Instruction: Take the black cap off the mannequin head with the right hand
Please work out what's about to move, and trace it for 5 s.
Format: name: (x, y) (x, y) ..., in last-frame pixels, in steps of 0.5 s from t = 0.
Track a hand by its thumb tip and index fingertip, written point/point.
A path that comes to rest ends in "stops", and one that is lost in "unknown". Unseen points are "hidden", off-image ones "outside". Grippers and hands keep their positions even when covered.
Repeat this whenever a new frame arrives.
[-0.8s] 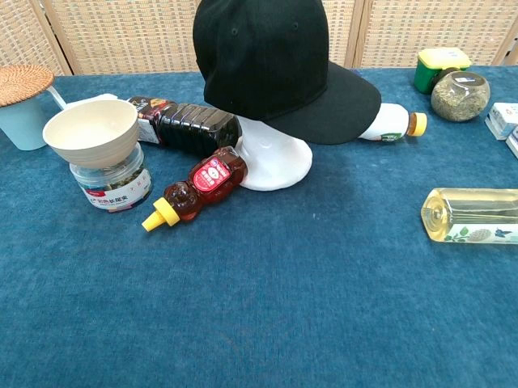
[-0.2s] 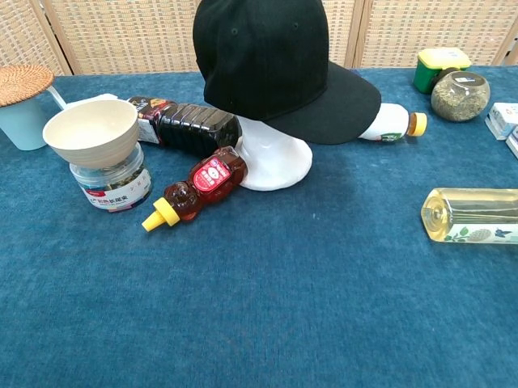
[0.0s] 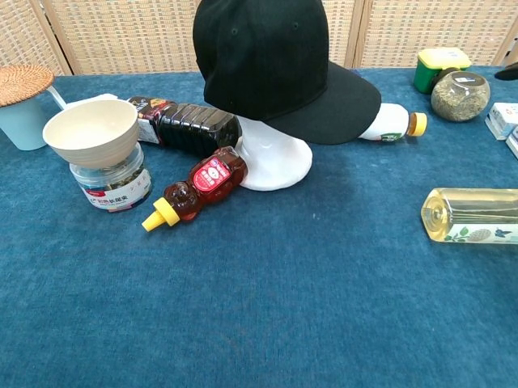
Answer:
black baseball cap: (278, 66) (278, 66) (278, 66) (278, 66) (276, 64) (272, 59) (267, 53) (261, 44) (267, 27) (335, 10) (349, 13)
right robot hand: (516, 191)/(495, 76) (467, 187)/(427, 78) (389, 175)/(367, 86) (365, 159)/(354, 86) (350, 142)/(347, 89) (347, 129)/(348, 95) (342, 116)/(349, 97) (337, 96)/(349, 85) (334, 62)/(344, 48) (326, 15)/(334, 2) outside

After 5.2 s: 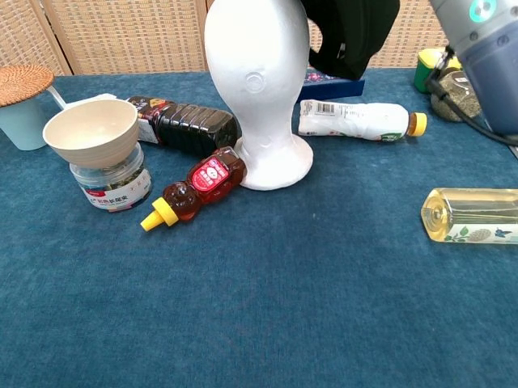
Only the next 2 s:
black baseball cap: (348, 8) hidden (421, 58) (419, 93) (417, 116)
right robot hand: outside outside (409, 34)/(397, 37) (408, 68)/(398, 14) (459, 68)/(460, 0)

